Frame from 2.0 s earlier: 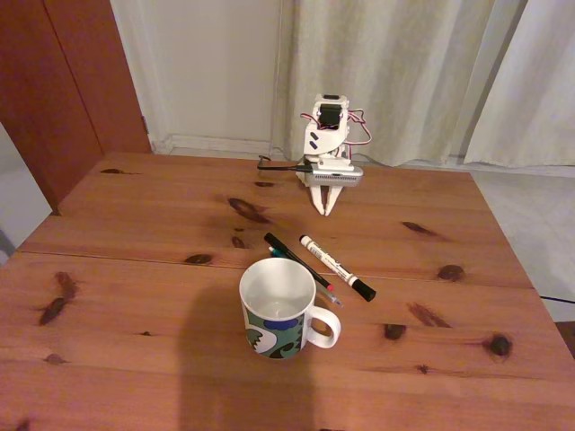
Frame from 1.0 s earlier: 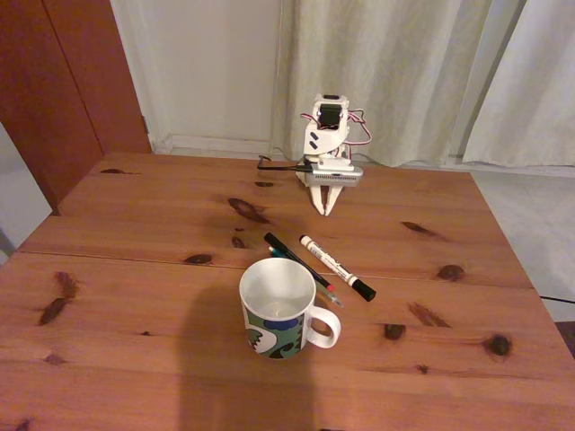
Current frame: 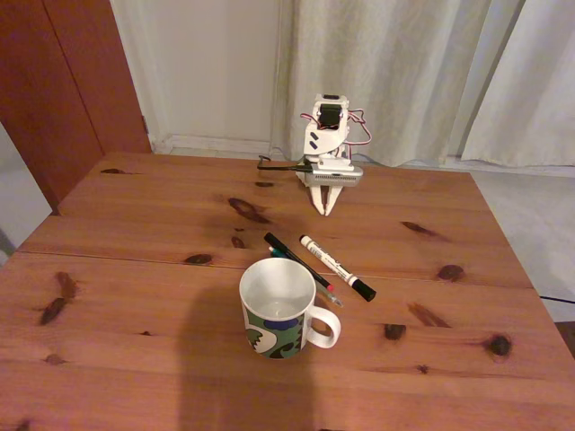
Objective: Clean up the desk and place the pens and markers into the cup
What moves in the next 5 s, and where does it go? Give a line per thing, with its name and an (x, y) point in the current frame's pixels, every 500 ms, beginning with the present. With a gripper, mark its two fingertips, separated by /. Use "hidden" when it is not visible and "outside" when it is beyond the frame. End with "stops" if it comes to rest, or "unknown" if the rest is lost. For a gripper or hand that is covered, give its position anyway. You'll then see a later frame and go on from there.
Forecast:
gripper: (324, 214)/(323, 214) (324, 214)/(323, 214) (325, 199)/(325, 199) (328, 218)/(328, 218) (341, 231)/(341, 231) (346, 260)/(345, 260) (340, 261)/(340, 261) (339, 266)/(339, 266) (339, 267)/(326, 271) (341, 264)/(329, 269) (340, 262)/(330, 266)

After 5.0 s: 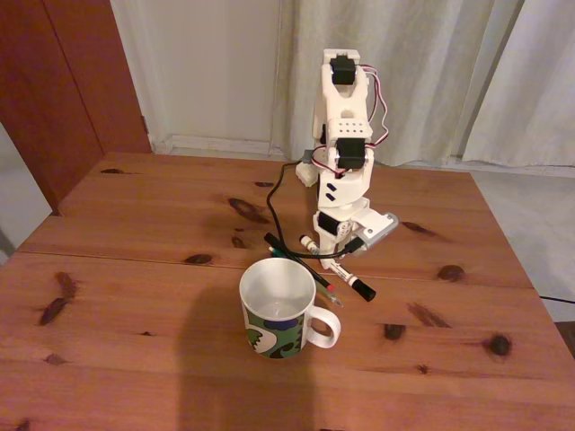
white marker with black cap: (338, 268) (342, 275) (341, 279) (340, 284) (344, 269) (312, 233) (286, 211) (289, 233) (291, 246) (293, 257) (293, 256)
gripper: (340, 262)/(330, 266) (338, 272)/(335, 274) (340, 277)/(336, 278) (338, 281)/(333, 281) (341, 267)/(336, 267) (310, 235)/(303, 233) (286, 214)/(278, 212) (288, 247)/(281, 245) (296, 265)/(288, 264) (296, 265)/(288, 264) (310, 260)/(302, 260)

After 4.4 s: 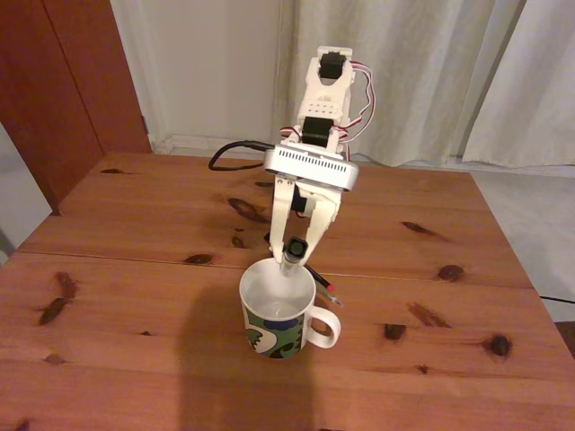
white marker with black cap: (293, 257) (293, 257) (293, 256) (294, 256) (286, 273) (279, 291) (271, 308) stops
gripper: (296, 265)/(288, 264) (303, 259)/(295, 259) (307, 260)/(299, 259) (297, 265)/(289, 263) (296, 265)/(281, 262) (297, 270)/(296, 270) (305, 249)/(305, 249) (297, 238)/(297, 238) (287, 236)/(287, 236) (314, 256)/(313, 256) (313, 258)/(313, 258)

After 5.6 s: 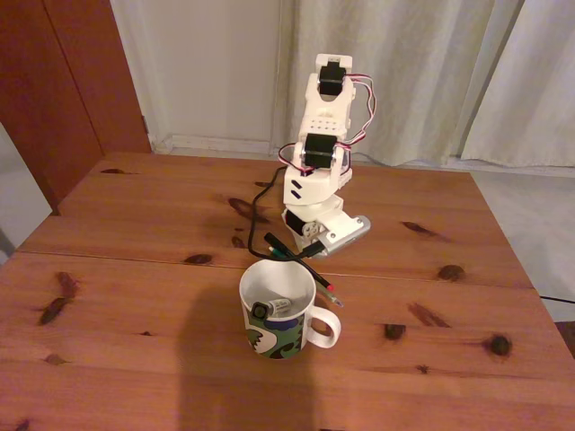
black pen with red end: (299, 261) (299, 261) (299, 261) (298, 262) (297, 262) (302, 261) (302, 262) (301, 243) (290, 226) (279, 210) (279, 224)
gripper: (313, 260)/(313, 260) (305, 263)/(304, 263) (305, 264)/(305, 264) (305, 265)/(295, 267) (305, 263)/(296, 265) (305, 263)/(303, 263) (305, 264)/(302, 264) (304, 247)/(301, 247) (286, 239)/(282, 238) (279, 224)/(275, 223) (291, 242)/(286, 241)

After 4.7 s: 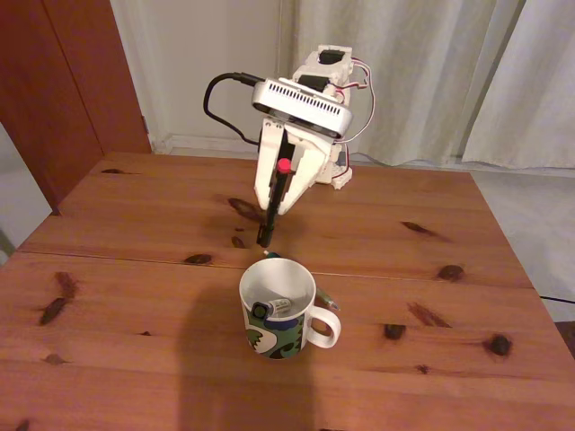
black pen with red end: (274, 203) (283, 238) (288, 260) (287, 264) (284, 285) (281, 312) stops
gripper: (278, 215)/(274, 214) (291, 256)/(286, 255) (291, 263)/(286, 262) (291, 270)/(287, 269) (291, 271)/(276, 269) (299, 247)/(298, 246) (308, 230)/(307, 230) (309, 232)/(308, 232) (298, 242)/(298, 242) (291, 257)/(291, 257) (292, 259)/(288, 259)

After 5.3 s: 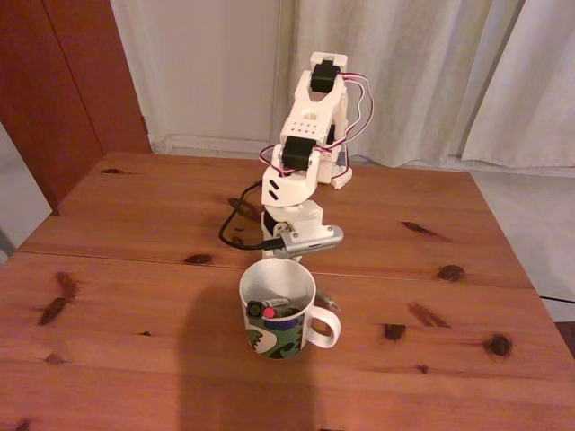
white marker with black cap: (268, 306) (268, 306) (268, 306) (268, 306) (268, 306) (259, 310) (245, 315) stops
black pen with red end: (281, 312) (281, 312) (281, 312) (281, 312) (281, 312) (270, 316) (252, 322) stops
teal and clear pen: (302, 280) (302, 280) (309, 281) (309, 281) (308, 282) (305, 281) (297, 276) (293, 270) stops
white mug with green pattern: (283, 309) (283, 309) (283, 309) (283, 309) (283, 309) (276, 312) (264, 317) stops
gripper: (291, 271)/(277, 272) (295, 272)/(281, 273) (303, 268)/(290, 269) (303, 267)/(299, 268) (300, 271)/(295, 272) (300, 261)/(295, 261) (293, 252)/(292, 252) (294, 255)/(294, 255) (300, 263)/(299, 263) (300, 265)/(290, 264) (302, 264)/(291, 264)

